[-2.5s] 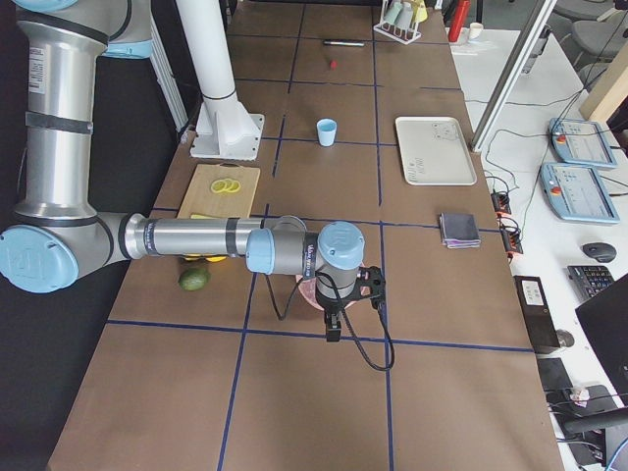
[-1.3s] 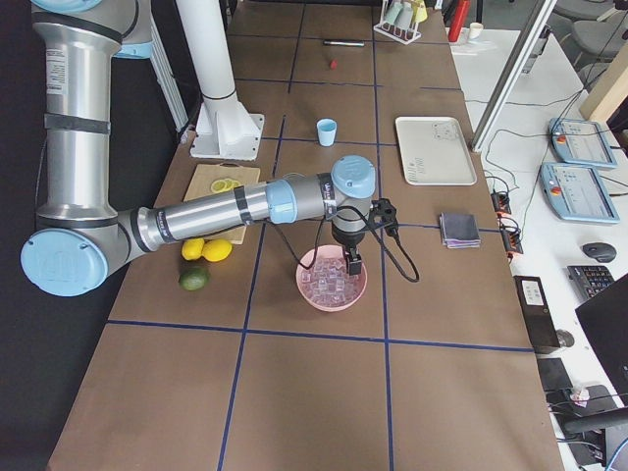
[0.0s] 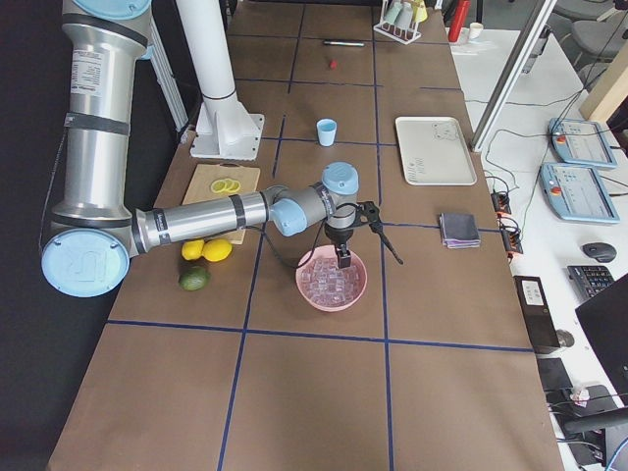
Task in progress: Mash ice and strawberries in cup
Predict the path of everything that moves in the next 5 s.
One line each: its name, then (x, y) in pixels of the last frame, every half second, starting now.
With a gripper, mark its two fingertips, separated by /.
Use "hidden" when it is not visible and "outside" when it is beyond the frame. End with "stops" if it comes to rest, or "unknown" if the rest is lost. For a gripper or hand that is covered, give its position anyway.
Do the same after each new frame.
clear ice cube: (336, 277) (336, 277) (336, 277) (336, 277) (336, 277) (340, 262) (347, 236) (354, 209) (344, 169) (335, 133) (331, 129)
robot's right gripper: (336, 244)/(342, 266) (333, 253)/(339, 271) (329, 259)/(334, 276) (328, 264)/(333, 280) (328, 269)/(332, 278) (329, 270)/(331, 276) (339, 244)/(342, 250) (350, 197)/(352, 204) (346, 153)/(347, 158) (335, 130)/(335, 134) (331, 120)/(331, 124)

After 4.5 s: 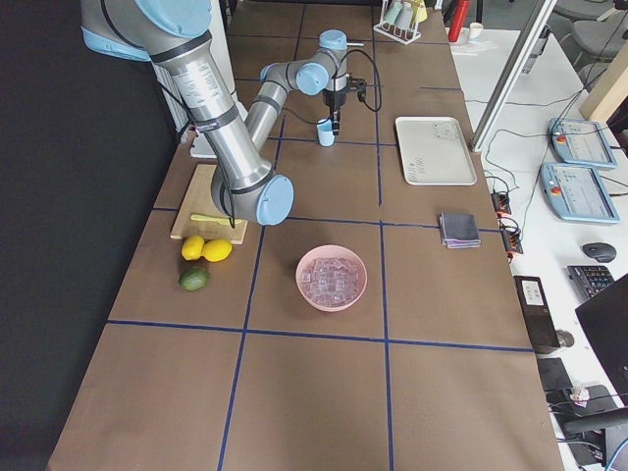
clear ice cube: (336, 133) (331, 130) (327, 126) (325, 124) hidden hidden hidden hidden hidden hidden hidden
robot's right gripper: (336, 131)/(336, 135) (332, 120)/(331, 124) (327, 121)/(326, 125) (325, 121)/(324, 125) (325, 114)/(324, 126) (333, 118)/(332, 132) (338, 150)/(342, 166) (340, 192)/(348, 210) (330, 235)/(339, 256) (325, 267)/(333, 287) (322, 275)/(329, 294)

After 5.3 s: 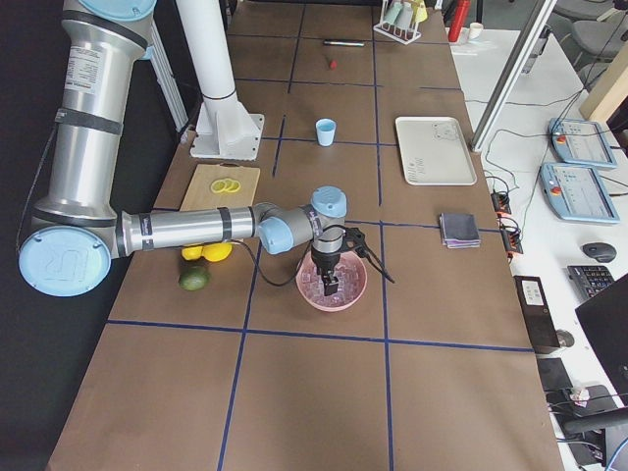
clear ice cube: (326, 287) (326, 287) (326, 287) (327, 270) (337, 219) (347, 168) (343, 143) (334, 128) (328, 120) stops
robot's right gripper: (319, 275)/(326, 294) (317, 275)/(324, 293) (318, 282)/(321, 290) (320, 272)/(322, 278) (334, 231)/(336, 237) (352, 165)/(353, 171) (339, 127)/(339, 132) (332, 115)/(331, 119) (327, 120)/(327, 123) stops

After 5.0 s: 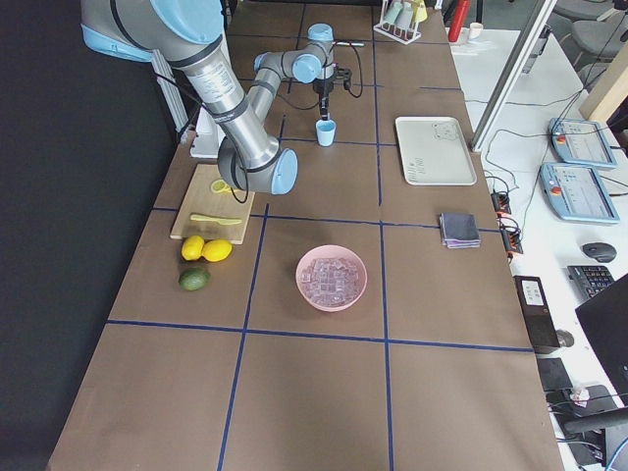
clear ice cube: (343, 290) (343, 290) (343, 290) (343, 290) (343, 290) (343, 290) (343, 290) (343, 290) (343, 290) (343, 289) (343, 277)
robot's right gripper: (325, 115)/(325, 121) (326, 109)/(326, 123) (338, 124)/(339, 139) (348, 163)/(355, 180) (345, 216)/(357, 236) (339, 250)/(351, 274) (340, 260)/(350, 283) (335, 270)/(345, 293) (333, 274)/(342, 297) (334, 281)/(339, 293) (336, 281)/(339, 287)

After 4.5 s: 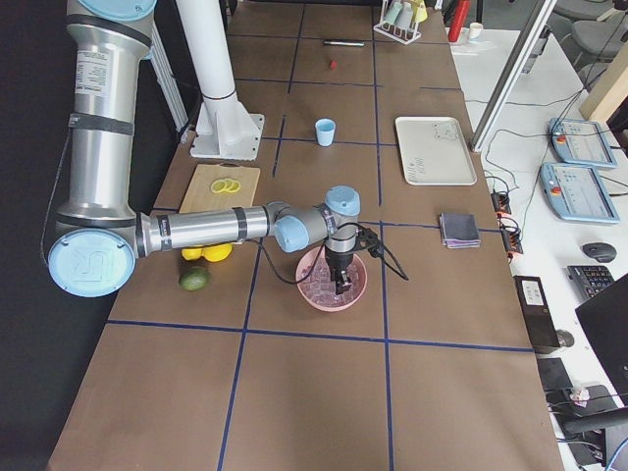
clear ice cube: (343, 290) (343, 278) (346, 250) (353, 191) (354, 149) (343, 136) (332, 122) hidden hidden hidden hidden
robot's right gripper: (334, 280)/(340, 294) (336, 282)/(338, 288) (340, 238)/(343, 244) (354, 176)/(356, 181) (353, 139)/(353, 144) (342, 119)/(341, 124) (331, 112)/(330, 116) (327, 117)/(326, 121) (326, 115)/(325, 126) (332, 110)/(330, 125) (359, 132)/(362, 149)

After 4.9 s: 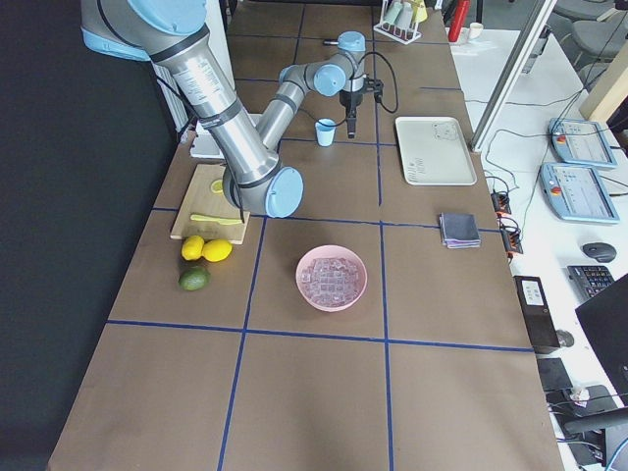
robot's left gripper: outside/(341, 2) outside outside outside/(360, 2) (360, 17)/(355, 24) (348, 38)/(346, 46) (337, 53)/(335, 62) (333, 58)/(329, 68) (332, 60)/(329, 69) (332, 64)/(331, 68) (336, 66)/(335, 69)
robot's right gripper: (352, 124)/(353, 140) (374, 167)/(383, 186) (368, 225)/(381, 250) (327, 281)/(336, 314) (308, 293)/(312, 329) stops

